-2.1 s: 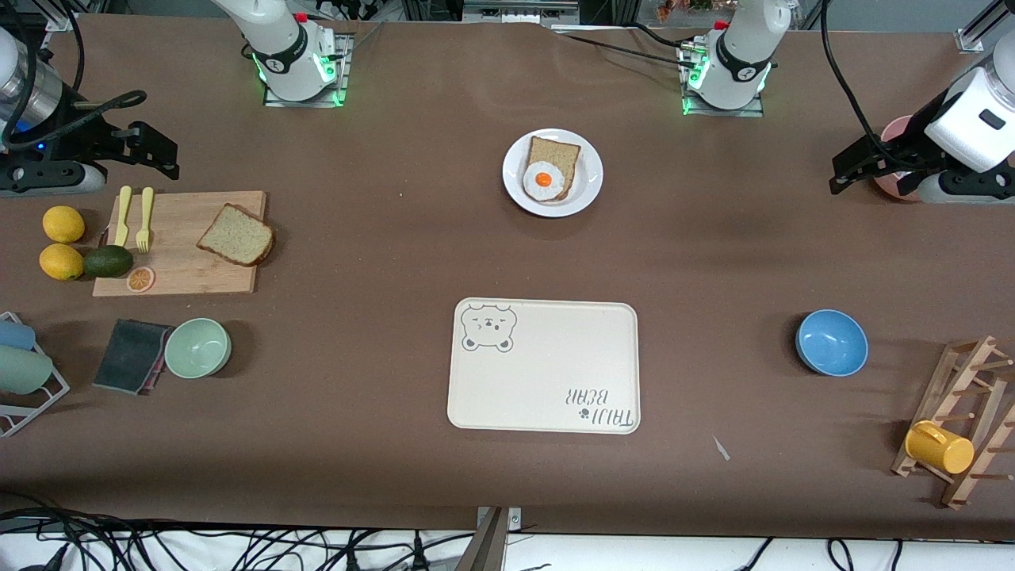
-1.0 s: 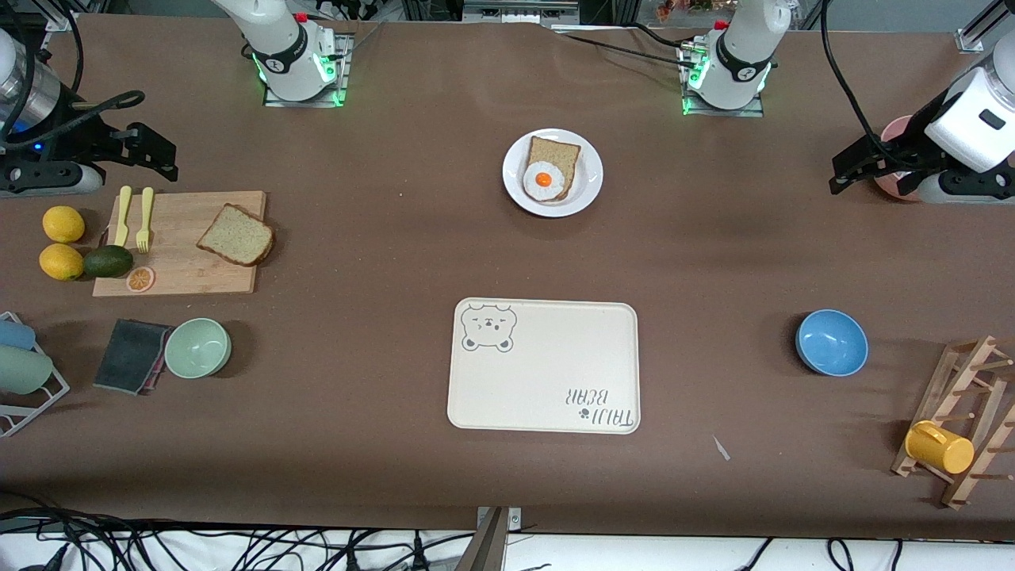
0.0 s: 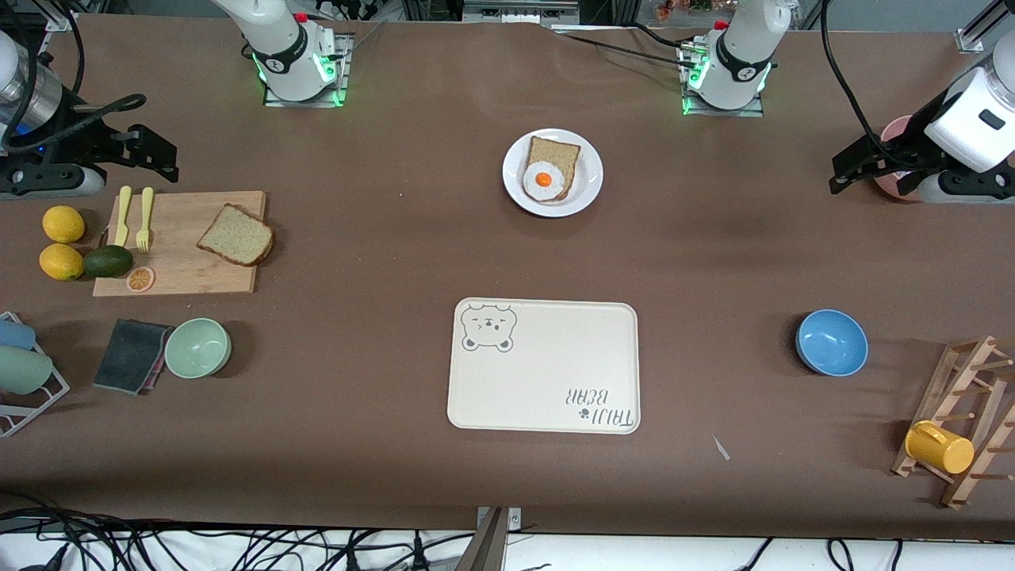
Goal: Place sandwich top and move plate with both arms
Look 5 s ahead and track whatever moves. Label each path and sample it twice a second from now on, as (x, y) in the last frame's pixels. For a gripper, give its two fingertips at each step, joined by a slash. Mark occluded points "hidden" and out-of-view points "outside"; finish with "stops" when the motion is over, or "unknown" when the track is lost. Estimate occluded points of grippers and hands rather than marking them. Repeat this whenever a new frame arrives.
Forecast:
robot's right gripper: (107, 179)/(172, 176) (106, 180)/(171, 177) (116, 186)/(179, 184) (142, 213)/(201, 211) (175, 240)/(229, 239) (207, 246)/(256, 253) (233, 253)/(279, 261) (244, 254)/(288, 262) (245, 244)/(288, 253) (243, 238)/(285, 249) (241, 236)/(282, 247)

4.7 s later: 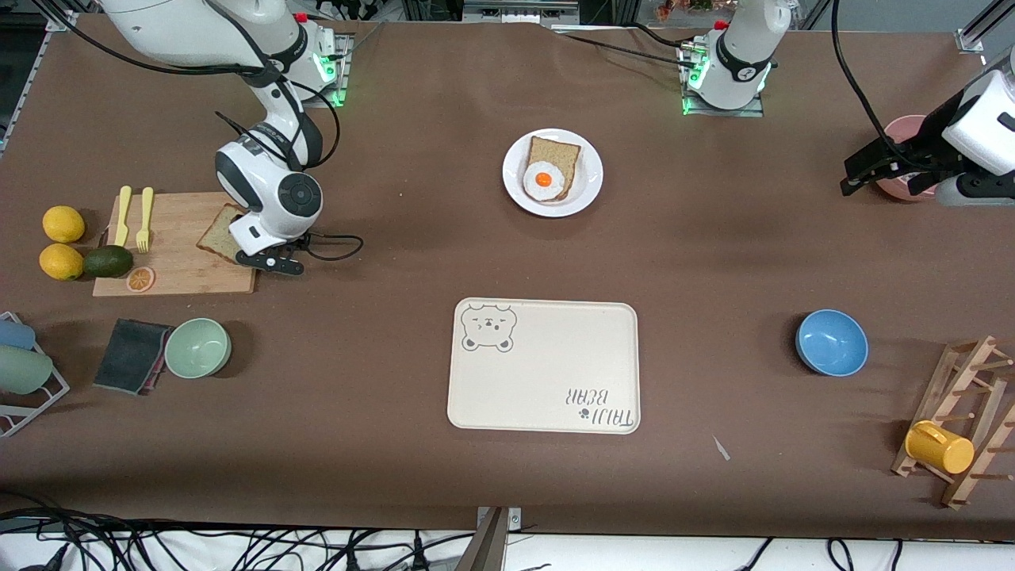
plain bread slice: (236, 235) (236, 235) (233, 235) (233, 235) (232, 235) (231, 235) (230, 235) (240, 238) (264, 235) (309, 223) (376, 207)
robot's right gripper: (243, 237)/(285, 247) (234, 233)/(276, 244) (227, 228)/(268, 240) (237, 232)/(271, 241) (243, 235)/(268, 242) (251, 238)/(260, 241) (251, 240)/(256, 241) (249, 242)/(254, 243) (270, 229)/(275, 230) (313, 212)/(318, 214) (388, 197)/(392, 198)

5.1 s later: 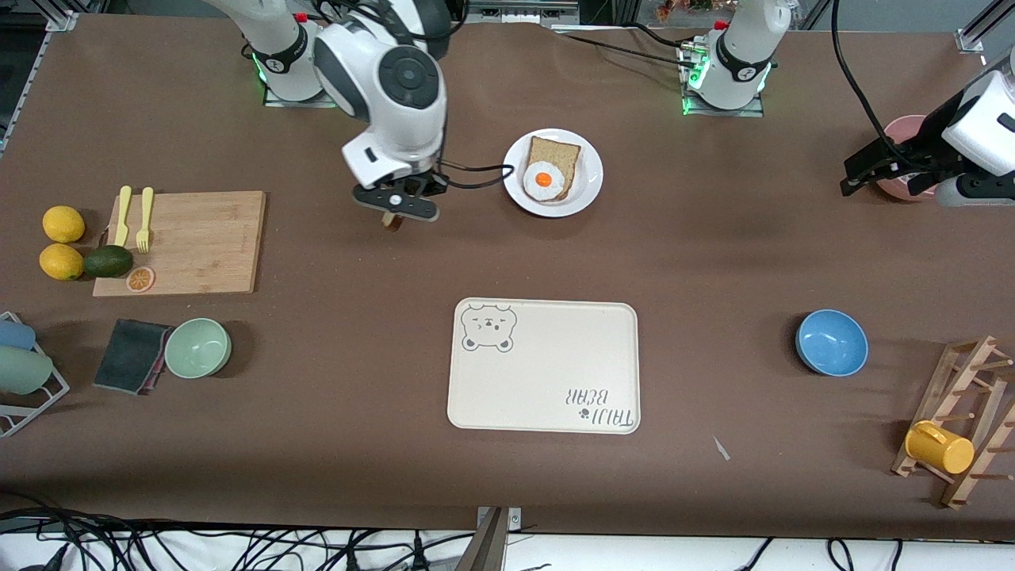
plain bread slice: (393, 203) (460, 181) (499, 168) (525, 157) (531, 161) (536, 171) stops
robot's left gripper: (845, 188)/(907, 189) (845, 189)/(907, 189) (845, 189)/(906, 189) (845, 189)/(906, 189) (845, 189)/(906, 189) (844, 189)/(906, 189) (844, 188)/(905, 188) (844, 188)/(905, 188) (842, 188)/(903, 188) (813, 198)/(871, 199) (735, 247)/(781, 250)
robot's right gripper: (407, 193)/(411, 195) (472, 169)/(476, 171) (511, 159)/(514, 161) (530, 142)/(533, 145) (536, 145)/(539, 147) (546, 161)/(549, 164) (543, 174)/(562, 187) (545, 173)/(579, 197) (505, 177)/(547, 201) (365, 193)/(418, 209) (221, 174)/(283, 180)

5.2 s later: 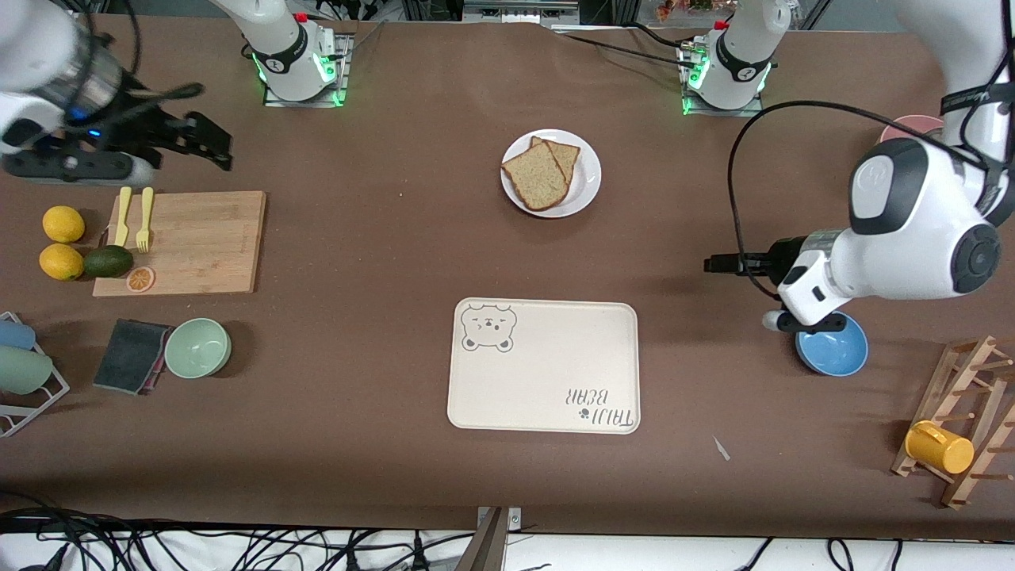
plain bread slice: (536, 176) (536, 176) (536, 176) (536, 176) (536, 176) (536, 176) (536, 176) (533, 177) (531, 197) (534, 255) (543, 327)
white round plate: (552, 173) (552, 173) (552, 173) (552, 173) (552, 173) (552, 173) (551, 173) (548, 173) (545, 191) (546, 248) (552, 314)
toasted bread slice: (552, 168) (552, 168) (552, 168) (552, 168) (552, 168) (552, 168) (551, 168) (548, 168) (543, 186) (541, 241) (545, 306)
robot's left gripper: (706, 264)/(747, 266) (645, 254)/(680, 268) (615, 212)/(640, 232) (611, 175)/(627, 198) (600, 177)/(615, 200) (588, 176)/(599, 198) (576, 179)/(581, 188) (579, 185)/(580, 186) (578, 199)/(579, 200) (578, 248)/(579, 249) (594, 321)/(595, 321)
robot's right gripper: (162, 162)/(226, 164) (69, 142)/(137, 142) (80, 153)/(146, 153) (72, 163)/(140, 165) (74, 165)/(143, 166) (77, 167)/(145, 169) (57, 172)/(124, 178) (40, 167)/(108, 175) (48, 162)/(115, 169) (55, 162)/(123, 167) (45, 152)/(114, 157)

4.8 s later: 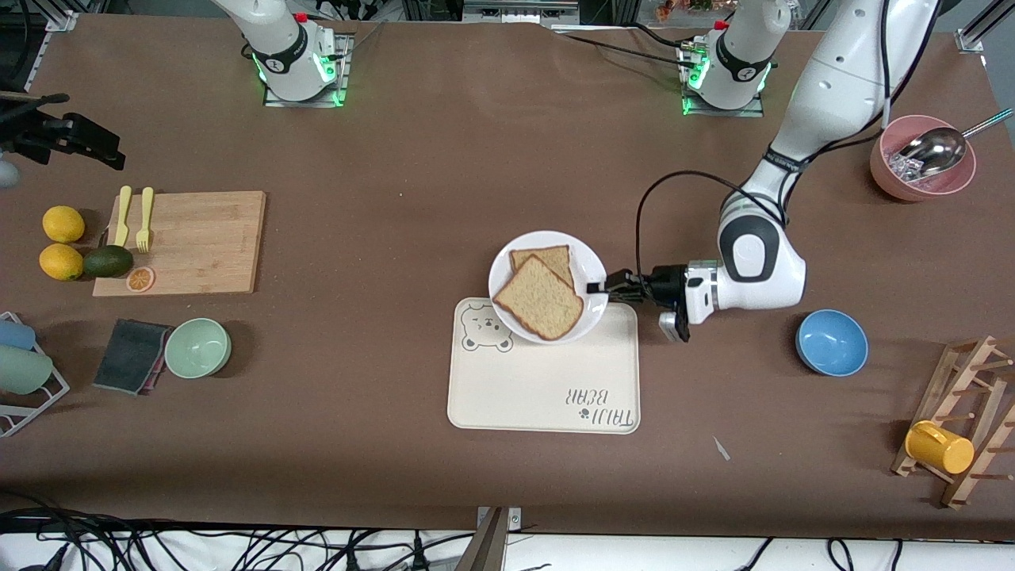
plain bread slice: (538, 297) (548, 359) (538, 371) stops
white round plate: (549, 287) (555, 343) (548, 356) stops
toasted bread slice: (542, 279) (549, 335) (541, 347) stops
robot's left gripper: (587, 290)/(587, 291) (594, 341)/(594, 341) (583, 353)/(583, 353) (584, 356)/(589, 359) (592, 356)/(609, 364) (616, 355)/(644, 362) (674, 347)/(714, 355) (729, 298)/(780, 306) (810, 211)/(875, 219) (843, 189)/(910, 192) (822, 181)/(888, 186)

